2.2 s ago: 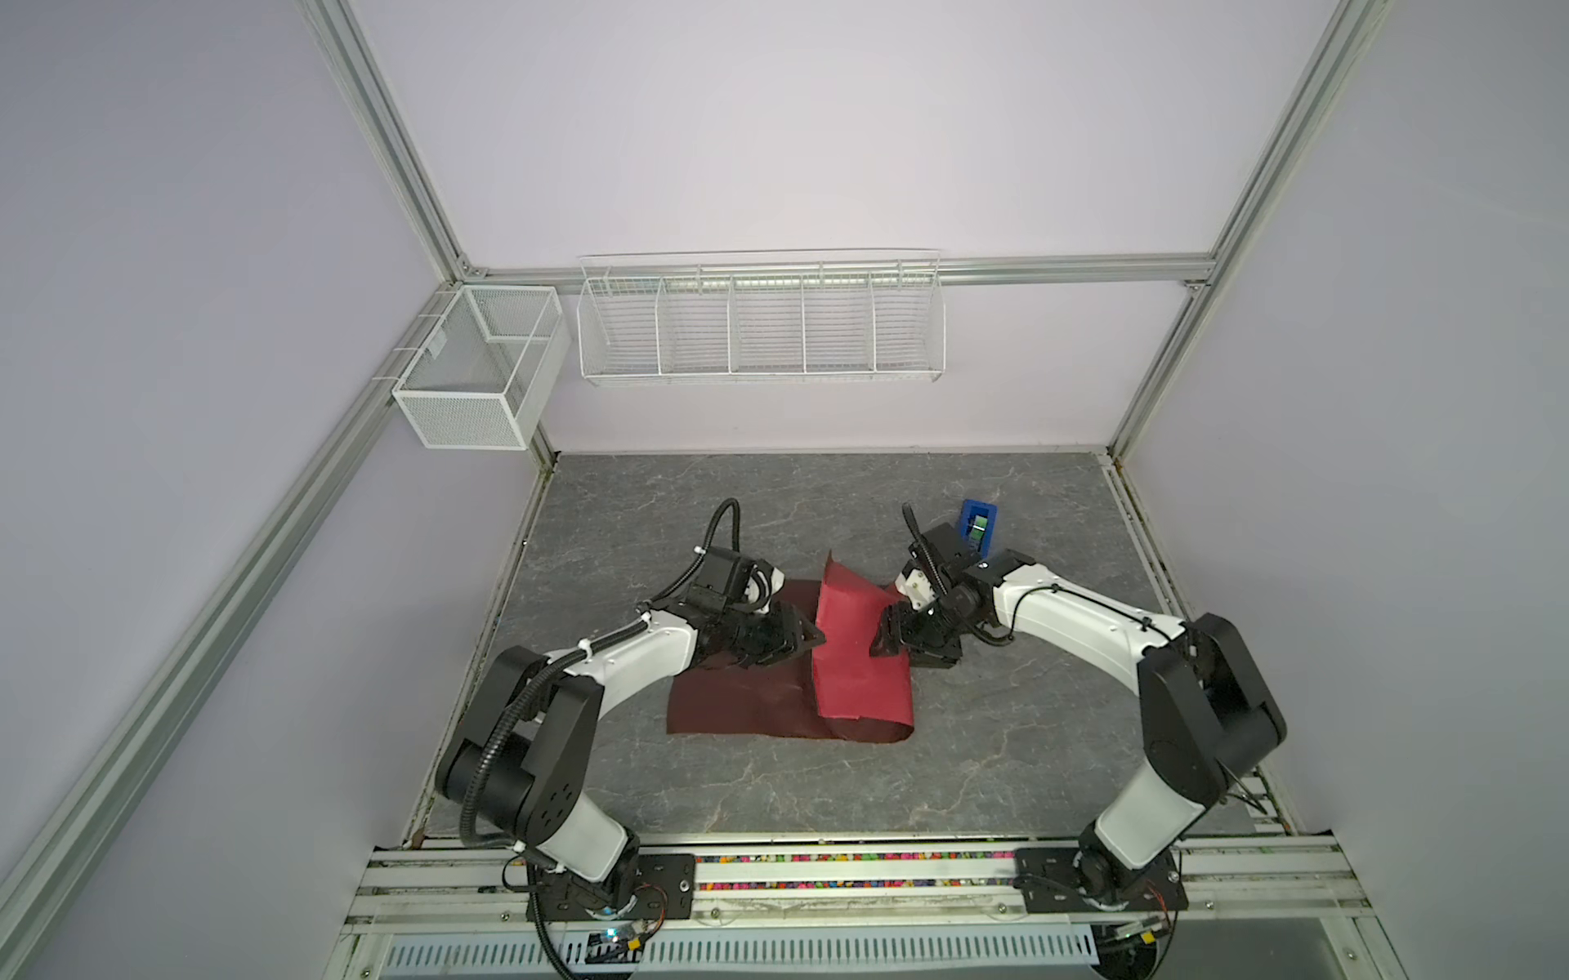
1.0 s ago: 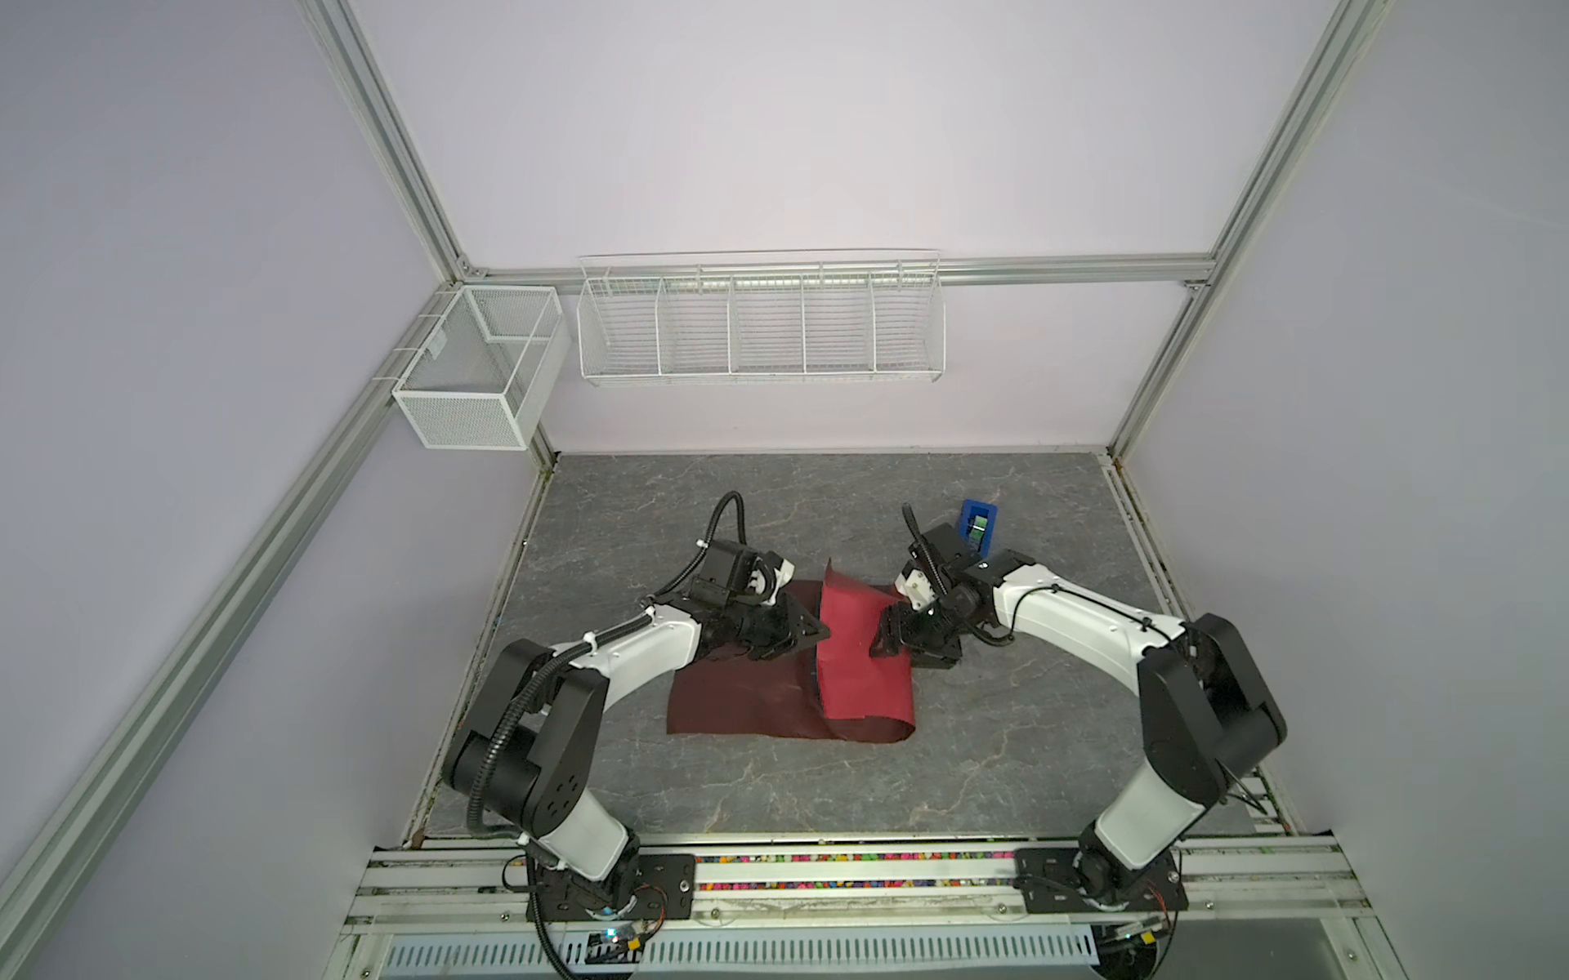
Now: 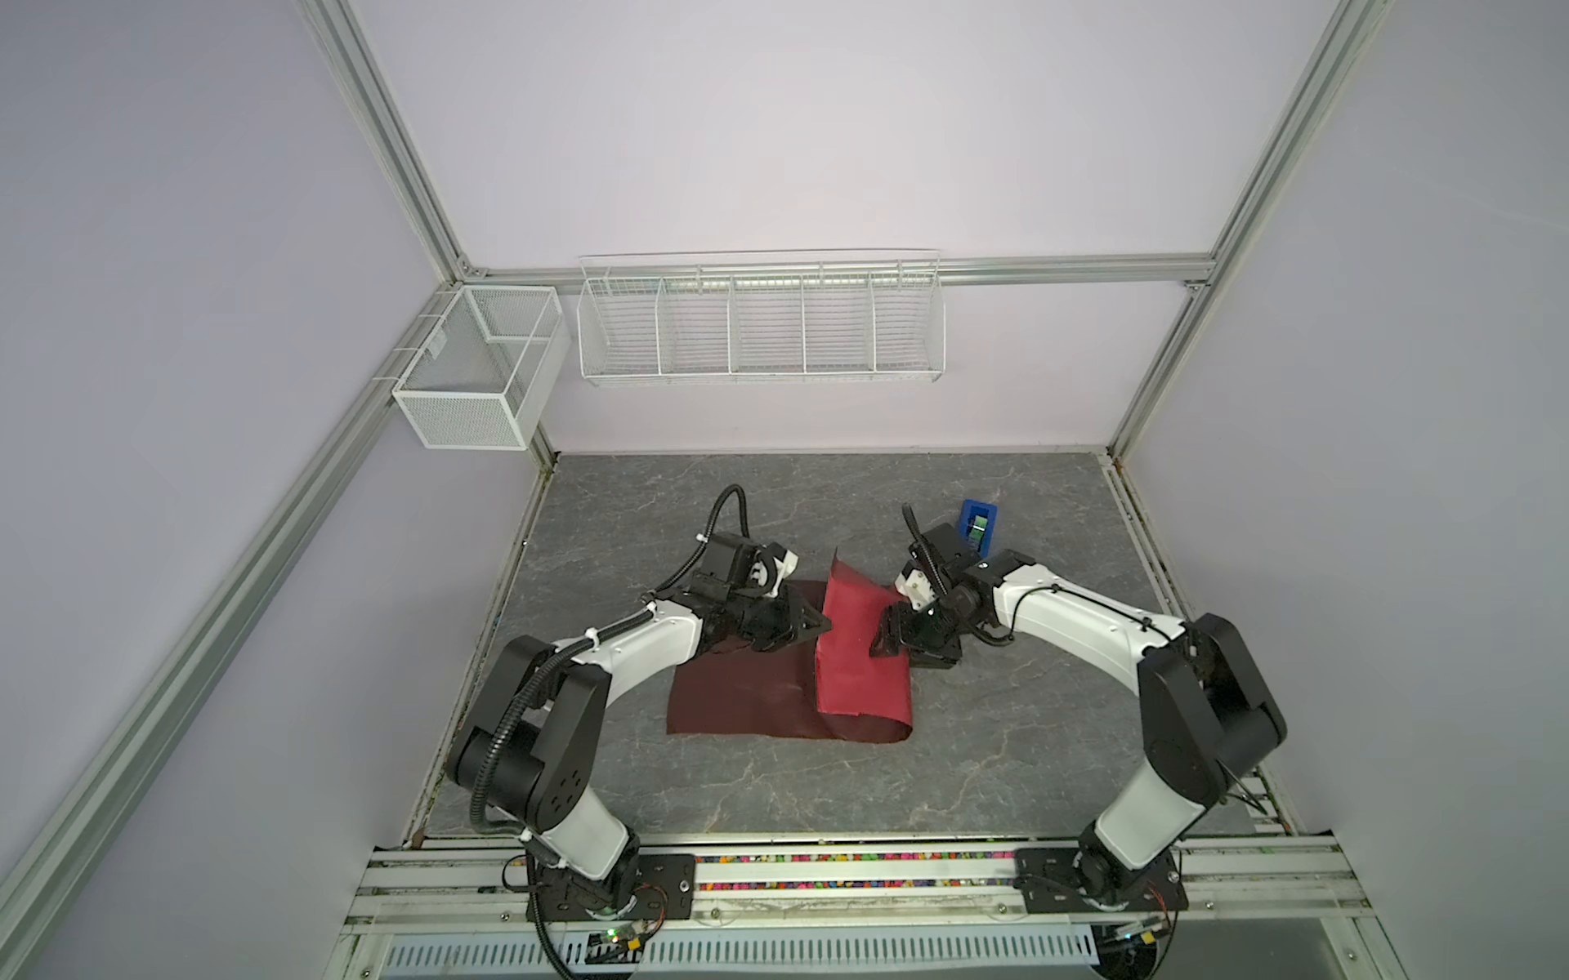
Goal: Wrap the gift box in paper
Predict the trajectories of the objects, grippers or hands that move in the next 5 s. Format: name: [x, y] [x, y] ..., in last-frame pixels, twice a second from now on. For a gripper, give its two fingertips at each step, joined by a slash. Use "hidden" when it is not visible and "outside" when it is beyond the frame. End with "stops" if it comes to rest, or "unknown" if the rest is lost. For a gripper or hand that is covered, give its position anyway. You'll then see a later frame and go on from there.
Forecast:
left gripper: [831, 622]/[826, 630] [815, 635]/[810, 642] [809, 634]/[805, 641] [811, 630]/[807, 637] [784, 621]/[779, 632] [737, 614]/[732, 631] [724, 628]/[717, 645] [710, 637]/[703, 653] [695, 637]/[688, 651] [698, 630]/[692, 642] [725, 614]/[723, 626]

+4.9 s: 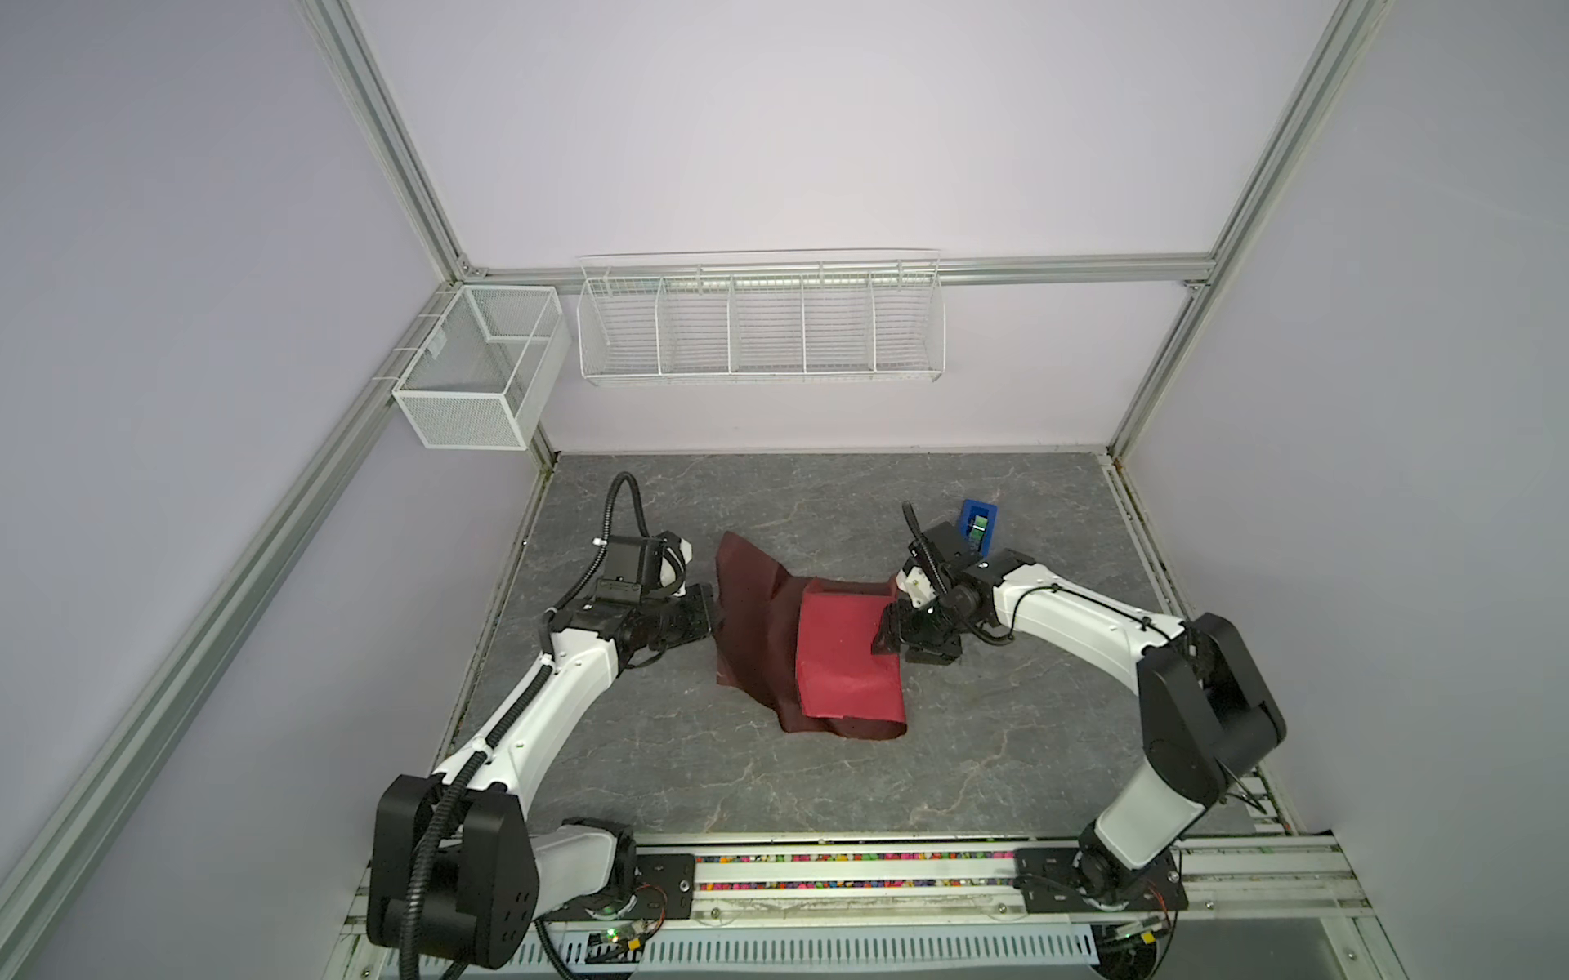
left gripper: [723, 615]/[721, 627] [734, 608]/[731, 620] [736, 601]/[734, 614] [740, 599]/[737, 611] [755, 601]/[752, 613] [792, 601]/[787, 613] [812, 597]/[807, 609] [829, 606]/[824, 616] [840, 620]/[834, 629] [852, 633]/[844, 643] [858, 635]/[851, 644]

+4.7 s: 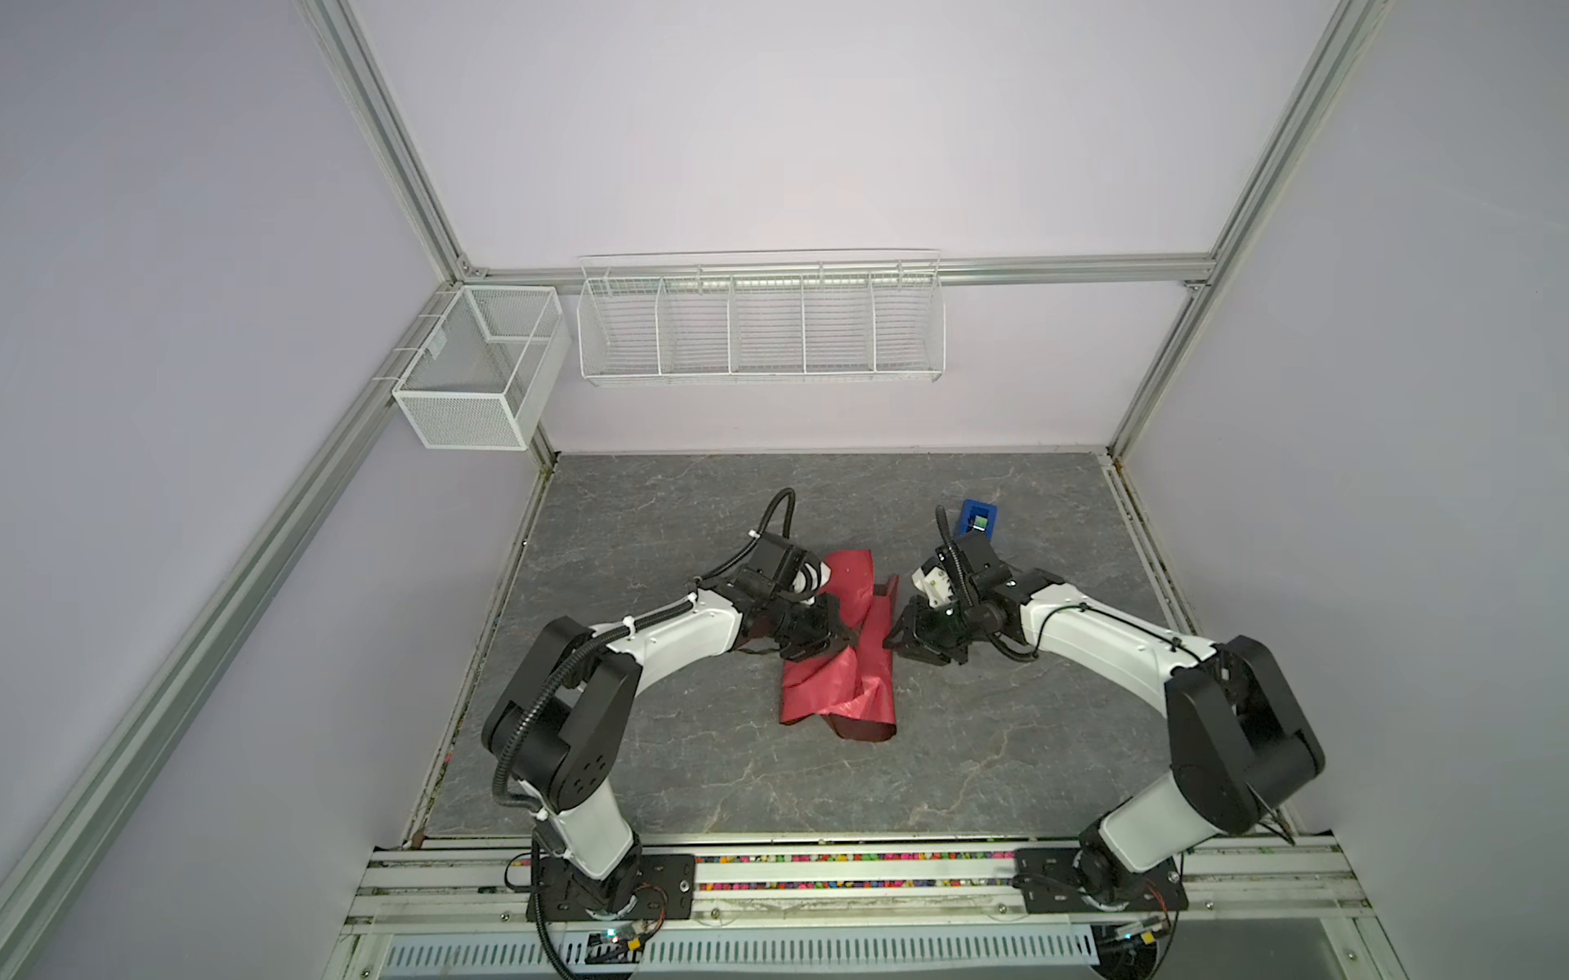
left gripper: [853, 635]/[846, 644] [863, 636]/[855, 644] [872, 637]/[865, 644] [880, 632]/[872, 640] [887, 627]/[879, 637] [876, 626]/[868, 635] [827, 622]/[820, 632] [822, 638]/[814, 648] [826, 639]/[819, 649] [808, 639]/[801, 649] [807, 639]/[799, 649]
right gripper: [885, 639]/[890, 647] [882, 641]/[886, 648] [878, 642]/[883, 649] [884, 636]/[890, 646] [889, 628]/[896, 640] [880, 630]/[887, 642] [878, 632]/[887, 642] [877, 636]/[885, 645] [875, 642]/[883, 649] [848, 658]/[862, 668] [851, 639]/[869, 654]

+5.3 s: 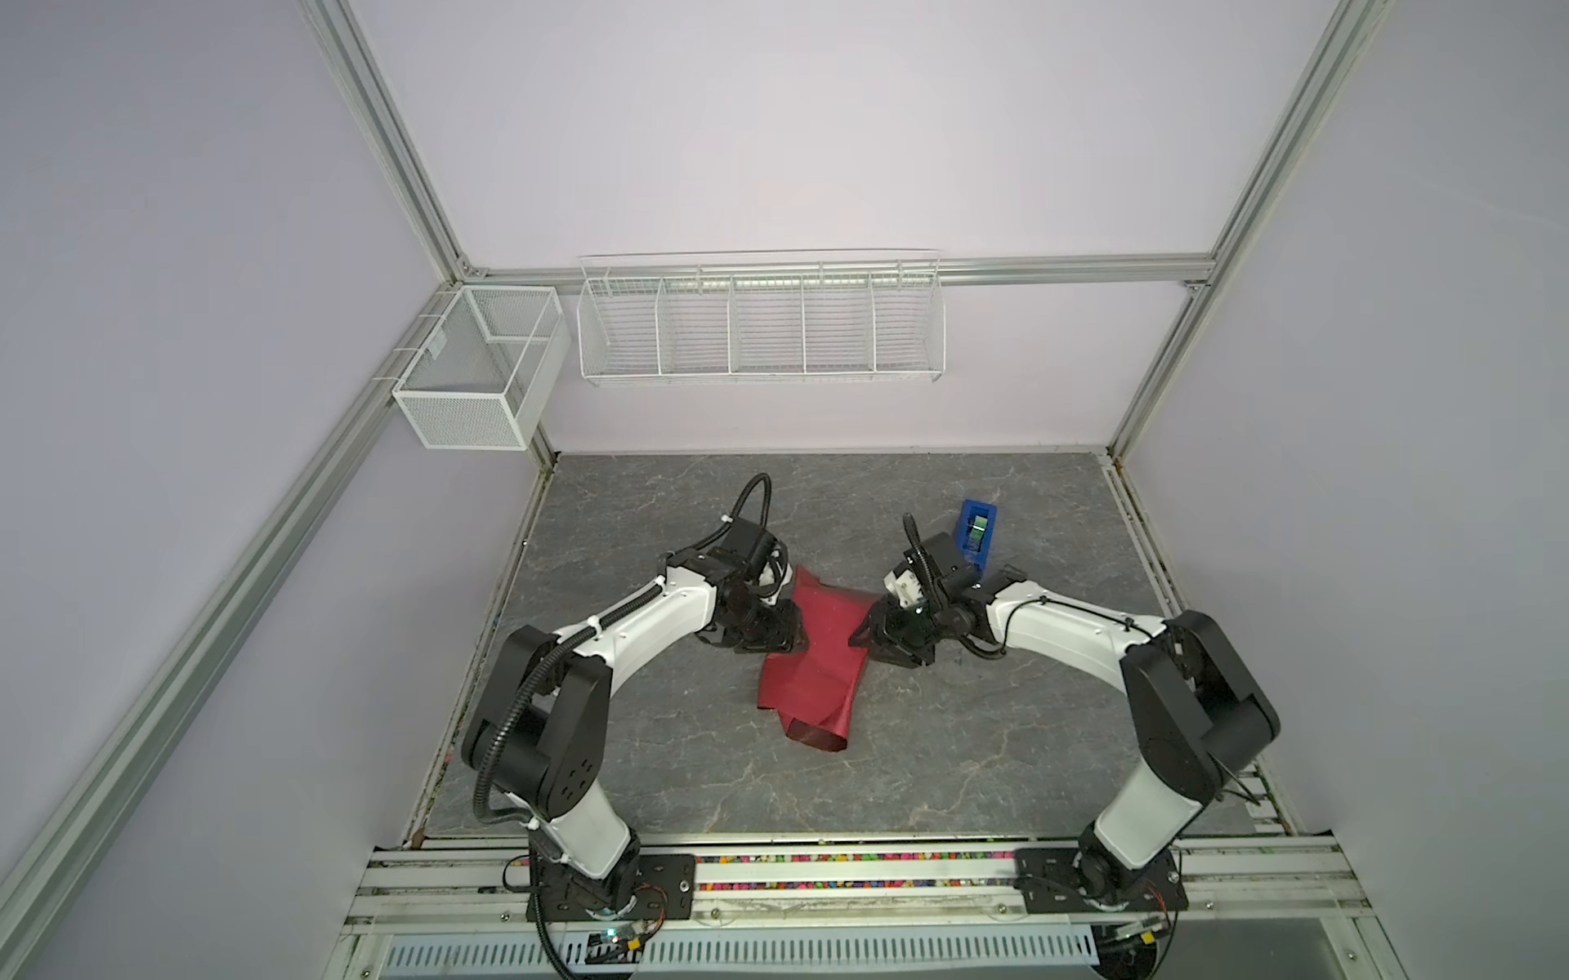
right gripper: [848, 639]/[865, 654] [851, 639]/[865, 652] [851, 639]/[865, 652] [853, 639]/[865, 652] [853, 639]/[865, 652] [856, 642]/[868, 654] [919, 571]/[934, 588] [985, 524]/[998, 546] [973, 537]/[976, 552] stops

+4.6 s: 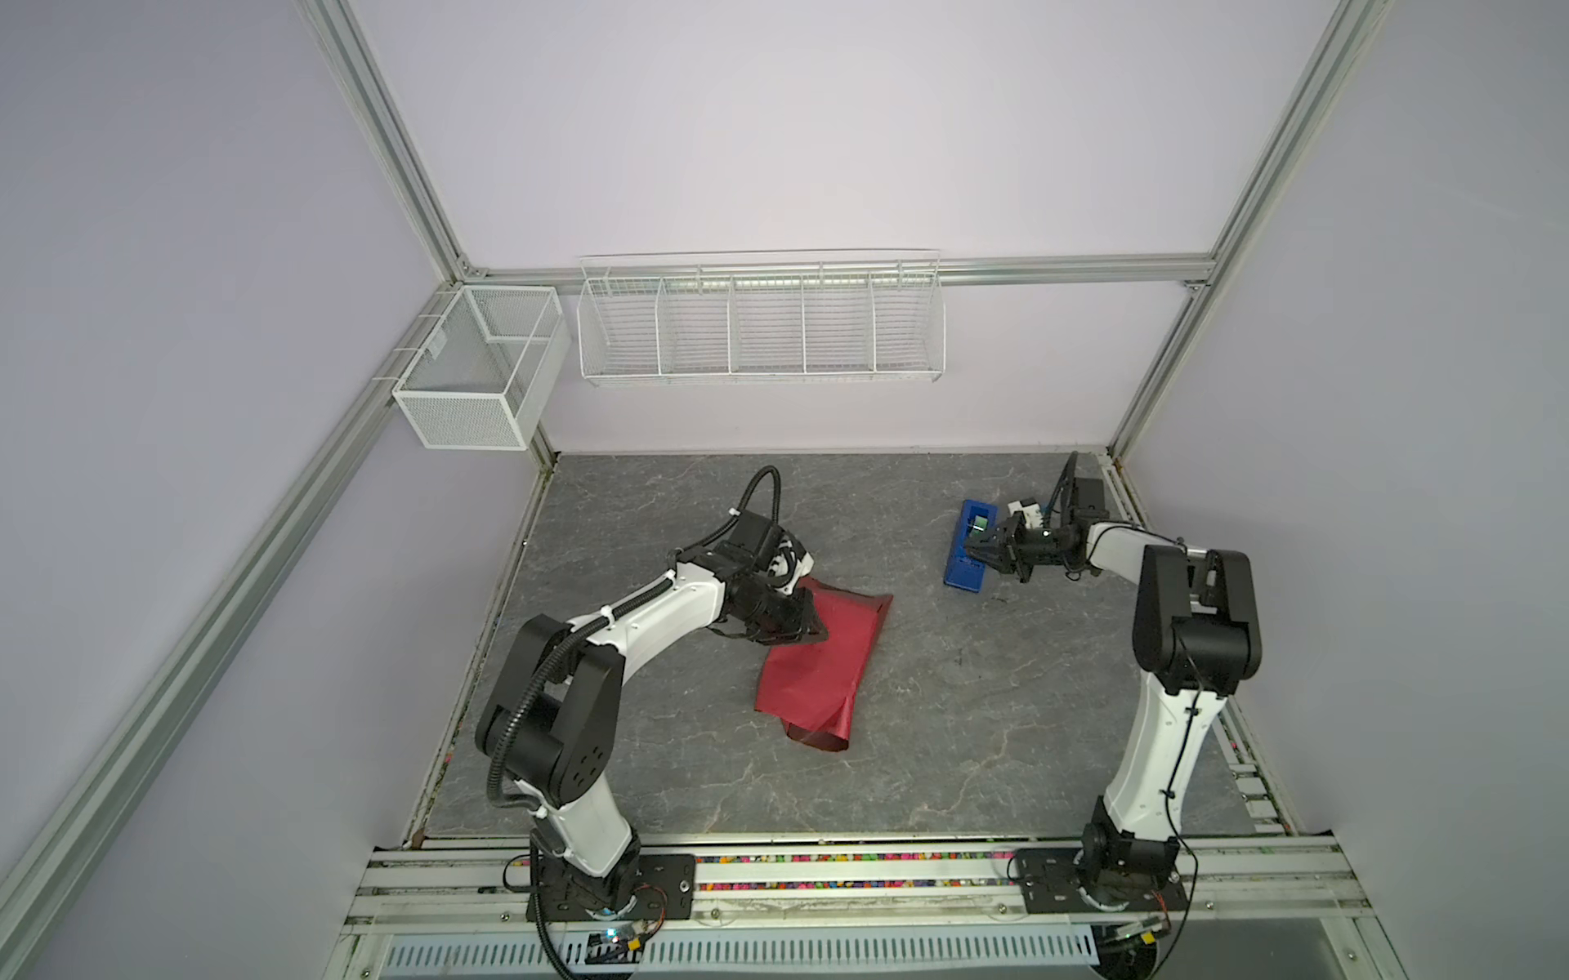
piece of clear tape: [971, 549] [973, 547] [967, 562] [956, 593] [968, 615] [891, 624] [849, 669] [855, 671] [856, 664] stops
right gripper: [968, 546]/[968, 554] [973, 544]/[973, 552] [965, 560]/[965, 567] [954, 590]/[954, 598] [966, 612]/[968, 620] [889, 621]/[892, 628] [846, 667]/[851, 671] [855, 668]/[860, 673] [853, 661]/[858, 669] [843, 649]/[848, 654] [852, 654]/[859, 664]

